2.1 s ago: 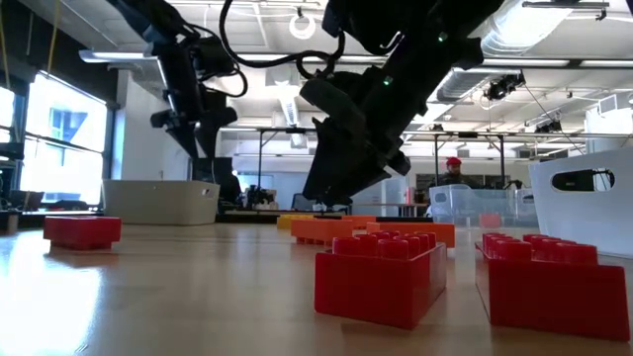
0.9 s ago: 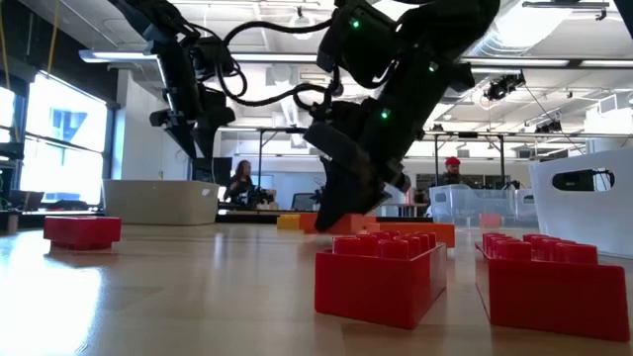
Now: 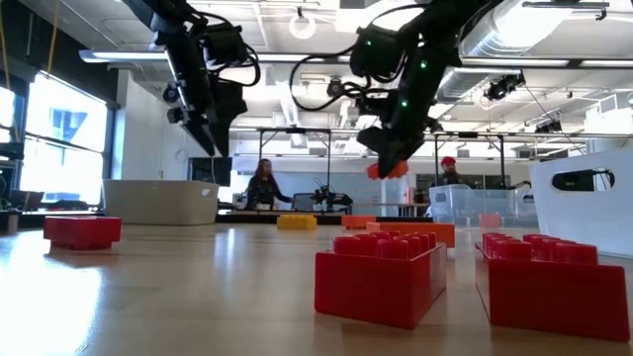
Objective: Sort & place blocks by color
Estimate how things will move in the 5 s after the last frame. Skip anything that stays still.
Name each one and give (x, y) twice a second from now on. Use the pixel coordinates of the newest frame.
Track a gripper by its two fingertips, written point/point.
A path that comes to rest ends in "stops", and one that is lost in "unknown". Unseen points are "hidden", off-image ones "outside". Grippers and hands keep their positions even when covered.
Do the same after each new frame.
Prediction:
orange block: (387, 170) (426, 170) (461, 173) (470, 196) (473, 216) (459, 218) (450, 219) stops
red block: (82, 232) (82, 232) (82, 232) (82, 232) (82, 232) (82, 232) (82, 232) (82, 232) (96, 225) (168, 189) (240, 152)
robot's left gripper: (213, 151)/(225, 153) (226, 148)/(237, 148) (243, 146)/(248, 145) (226, 151)/(221, 150) (193, 155)/(179, 152) (163, 152)/(137, 148) (133, 181)/(93, 180) (111, 208)/(61, 212) (105, 246)/(58, 255) (131, 234)/(111, 236) (237, 186)/(225, 185)
robot's right gripper: (383, 175)/(389, 172) (421, 161)/(427, 157) (458, 182)/(465, 179) (473, 200)/(481, 198) (468, 201)/(484, 197) (452, 170)/(468, 169) (438, 146)/(455, 148) (434, 145)/(451, 147) (430, 143)/(445, 146) (410, 132)/(421, 139) (408, 112)/(408, 125)

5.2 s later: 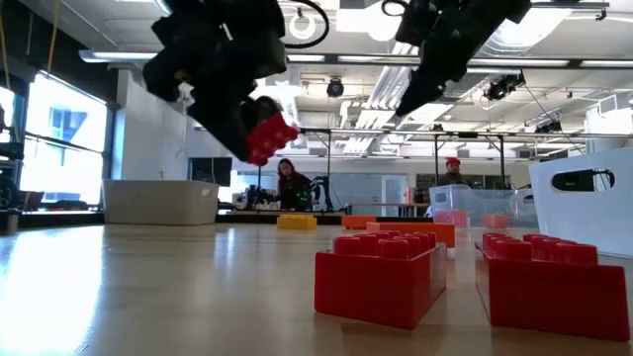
red block: (269, 137) (304, 99) (316, 44) (321, 36) (321, 34) (336, 67) (395, 110) (488, 116) (570, 123) (616, 142) (627, 155)
robot's left gripper: (267, 164)/(257, 161) (299, 126)/(292, 121) (317, 75)/(309, 62) (329, 62)/(321, 49) (333, 57)/(323, 41) (332, 96)/(330, 82) (296, 134)/(294, 127) (292, 137)/(291, 133) (284, 141)/(283, 137) (276, 146)/(274, 141) (276, 146)/(274, 141)
robot's right gripper: (403, 101)/(397, 113) (364, 42)/(354, 49) (355, 12)/(337, 21) (342, 14)/(323, 22) (331, 22)/(324, 25) (332, 70)/(329, 73) (390, 115)/(390, 118) (502, 123)/(501, 126) (565, 124)/(565, 126) outside outside

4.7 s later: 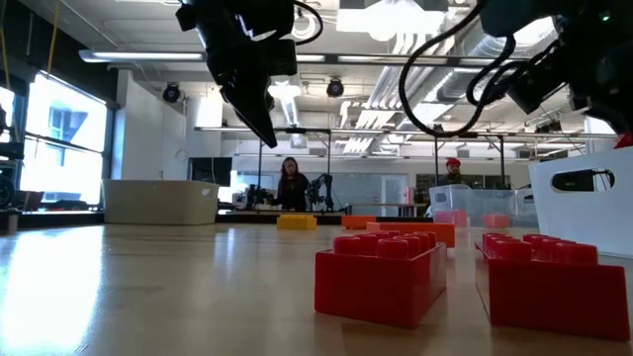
long orange block: (410, 235) (410, 235) (410, 235) (410, 235) (410, 235) (410, 235) (410, 235) (410, 235) (414, 208) (418, 173) (433, 123)
robot's left gripper: (276, 146)/(274, 141) (276, 146)/(273, 141) (275, 146)/(274, 141) (246, 156)/(246, 150) (197, 160)/(195, 156) (164, 151)/(150, 145) (98, 139)/(65, 129) (44, 131)/outside (4, 125)/outside (4, 124)/outside (11, 125)/outside
robot's right gripper: outside outside outside (506, 128)/(494, 131) (424, 88)/(407, 97) (400, 96)/(382, 107) (404, 191)/(384, 188) (417, 236)/(396, 228) (416, 241)/(407, 238) (417, 177)/(414, 174) (431, 122)/(436, 118)

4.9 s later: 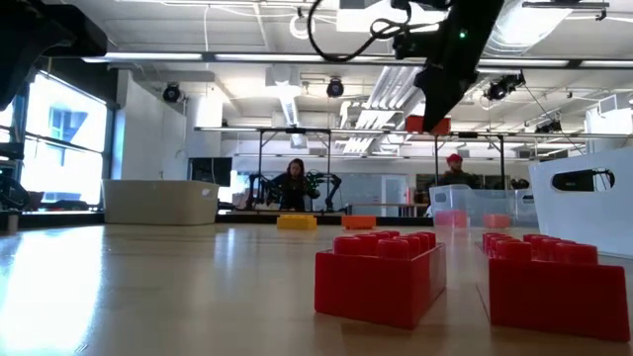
long orange block: (427, 125) (452, 134) (471, 171) (475, 194) (473, 212) (473, 219) stops
robot's left gripper: (11, 125)/outside (11, 125)/outside outside outside outside outside outside outside outside outside outside
robot's right gripper: (426, 129)/(430, 125) (452, 138)/(458, 133) (469, 178)/(476, 175) (471, 201)/(480, 198) (468, 203)/(479, 197) (474, 189)/(486, 183) (461, 148)/(473, 145) (454, 126)/(466, 125) (450, 123)/(461, 123) (428, 100)/(436, 107) (409, 63)/(410, 79)

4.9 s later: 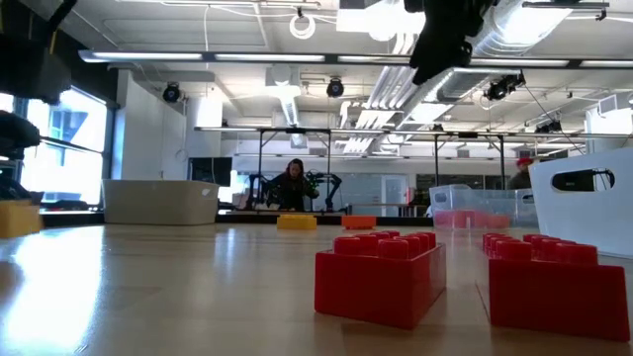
yellow block: (14, 219) (104, 158) (148, 152) (180, 151) (185, 158) (187, 171) hidden hidden hidden hidden hidden
red block: (381, 278) (381, 278) (381, 278) (381, 278) (381, 278) (381, 278) (381, 278) (381, 278) (381, 278) (379, 276) (375, 223)
red block: (552, 286) (552, 286) (552, 286) (552, 286) (552, 286) (552, 286) (552, 286) (561, 286) (583, 287) (591, 287) (591, 287)
robot's left gripper: outside (102, 173)/(96, 175) (153, 149)/(157, 152) (175, 154)/(182, 156) (172, 164)/(181, 165) (173, 177)/(186, 178) (180, 176)/(194, 175) (214, 147)/(226, 139) (219, 144)/(230, 135) (221, 142)/(230, 133) (224, 139)/(231, 129)
robot's right gripper: (412, 68)/(415, 82) (400, 81)/(393, 94) (390, 106)/(380, 118) (388, 104)/(367, 120) (386, 115)/(355, 127) (401, 143)/(356, 147) (422, 163)/(358, 164) (432, 204)/(358, 197) (448, 266)/(365, 252) (437, 268)/(391, 261) (409, 228)/(386, 222)

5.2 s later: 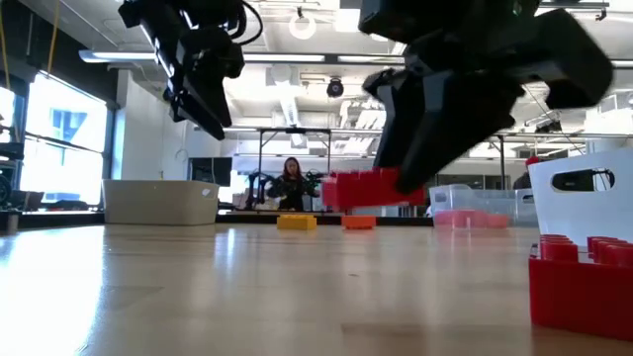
red block: (373, 189) (419, 131) (502, 122) (579, 130) (592, 153) (598, 174) (602, 179) (603, 180) hidden hidden hidden
robot's left gripper: (225, 137)/(230, 127) (225, 133)/(228, 123) (227, 120)/(227, 106) (221, 115)/(219, 100) (225, 113)/(221, 98) (235, 109)/(233, 97) stops
robot's right gripper: (397, 187)/(382, 183) (422, 120)/(423, 114) (519, 124)/(522, 118) (593, 126)/(598, 122) (620, 144)/(627, 139) outside outside outside outside outside outside

